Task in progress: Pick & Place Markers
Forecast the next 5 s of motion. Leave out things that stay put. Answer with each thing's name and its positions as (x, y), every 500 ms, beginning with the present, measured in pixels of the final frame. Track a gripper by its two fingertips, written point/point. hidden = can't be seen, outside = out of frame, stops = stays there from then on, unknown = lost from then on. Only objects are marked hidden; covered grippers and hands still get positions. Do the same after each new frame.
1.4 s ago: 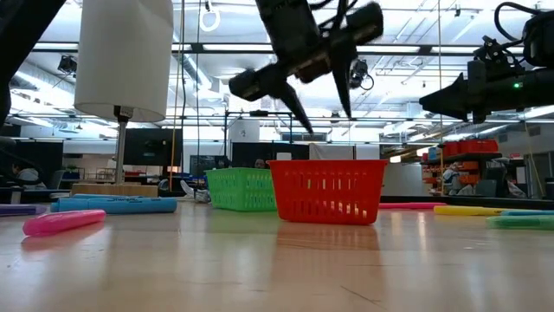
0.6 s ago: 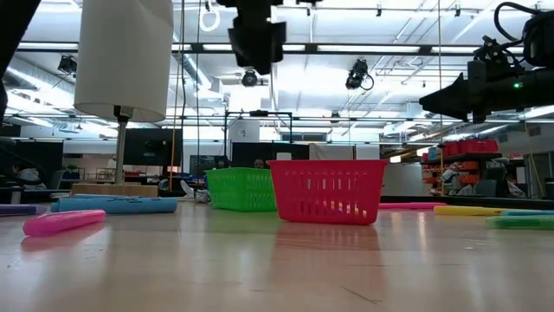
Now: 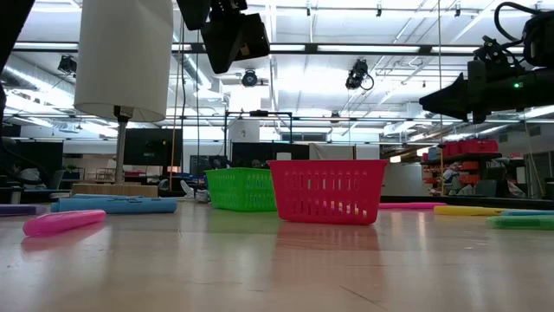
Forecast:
robot's left gripper: (217, 73)/(192, 30) (333, 18)/outside outside outside outside outside outside outside outside outside outside
robot's right gripper: (418, 102)/(421, 107) (418, 102)/(421, 107) (418, 102)/(421, 107) (418, 102)/(421, 107) (418, 102)/(421, 107) (418, 102)/(421, 107) (418, 102)/(421, 107) (418, 95)/(421, 105) (422, 64)/(426, 77) (413, 69)/(424, 84) (396, 48)/(408, 65)

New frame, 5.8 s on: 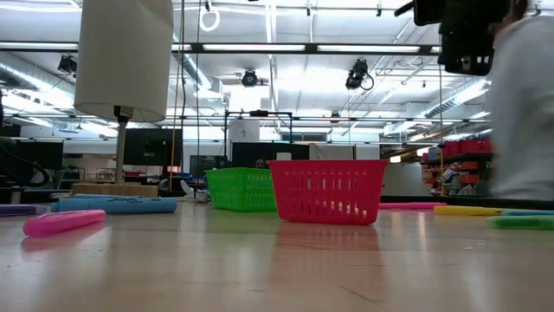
green highlighter: (528, 223) (528, 223) (528, 223) (528, 223) (528, 223) (529, 220) (534, 192) (532, 105) hidden hidden hidden
robot's right gripper: (447, 35)/(446, 63) (516, 85)/(495, 107) (541, 166)/(510, 171) (547, 212)/(511, 210) (552, 242)/(518, 235) (535, 239)/(531, 239) (552, 191)/(549, 191) (529, 104)/(526, 105) (437, 27)/(435, 29) outside outside

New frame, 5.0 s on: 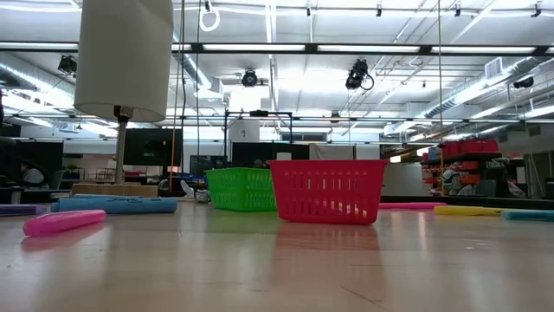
green highlighter: hidden hidden hidden hidden hidden hidden (312, 1) (310, 5) (306, 11) (304, 39) (303, 82)
robot's left gripper: outside outside outside outside outside outside outside outside outside (321, 13)/(323, 16) (329, 91)/(331, 95)

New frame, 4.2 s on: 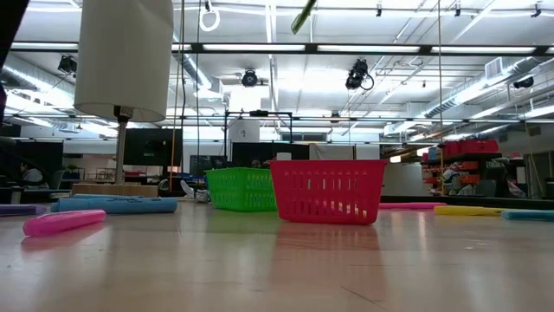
green highlighter: (305, 13) (304, 56) (303, 100) (295, 119) (281, 132) (270, 148) hidden hidden hidden hidden hidden
robot's left gripper: outside (326, 37)/(327, 40) (323, 105)/(325, 108) (307, 108)/(309, 111) (296, 119)/(298, 121) (261, 157)/(263, 159) (255, 166)/(260, 172) (268, 160)/(278, 170) (320, 119)/(332, 129) (374, 119)/(384, 121) (371, 94)/(376, 79)

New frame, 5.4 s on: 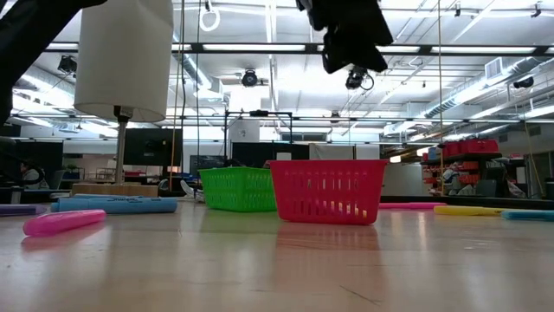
blue highlighter: (537, 216) (537, 216) (537, 216) (537, 216) (537, 216) (537, 216) (537, 216) (537, 216) (543, 216) (546, 216) (536, 197)
robot's left gripper: (384, 69)/(387, 44) (375, 18)/outside outside outside outside outside stops
robot's right gripper: outside outside outside outside outside (485, 46)/(478, 56) (521, 119)/(509, 123) outside/(551, 184) outside/(550, 222) outside (540, 205)/(539, 206)

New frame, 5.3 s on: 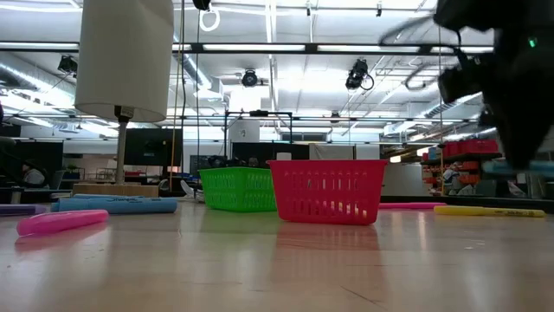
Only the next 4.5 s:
blue highlighter: (525, 168) (456, 73) (383, 1) hidden (7, 217) hidden hidden hidden hidden hidden
robot's right gripper: (519, 167)/(519, 167) (435, 63)/(435, 64) outside outside outside outside outside outside outside outside

